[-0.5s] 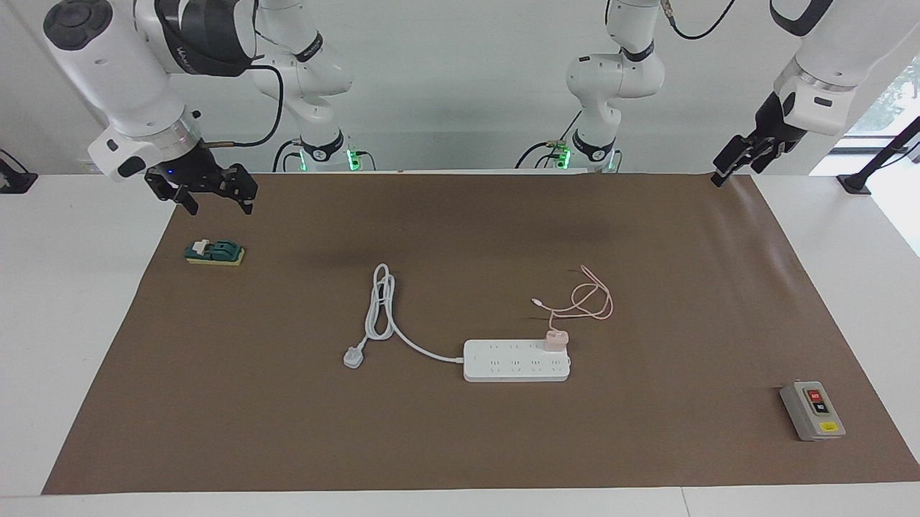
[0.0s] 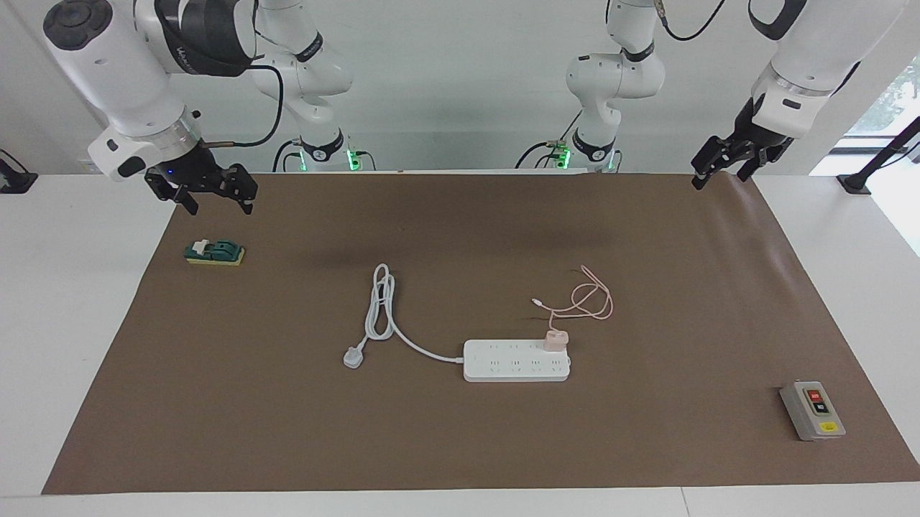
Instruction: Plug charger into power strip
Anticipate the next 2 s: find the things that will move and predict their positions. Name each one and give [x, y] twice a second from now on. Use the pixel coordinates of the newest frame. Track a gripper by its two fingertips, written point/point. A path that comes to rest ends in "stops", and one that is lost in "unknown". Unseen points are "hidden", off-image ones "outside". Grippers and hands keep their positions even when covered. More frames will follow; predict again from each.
robot's left gripper: [700, 184]/[742, 176] [688, 193]/[733, 190] [679, 200]/[725, 199] [674, 200]/[720, 201] [668, 201]/[713, 203]

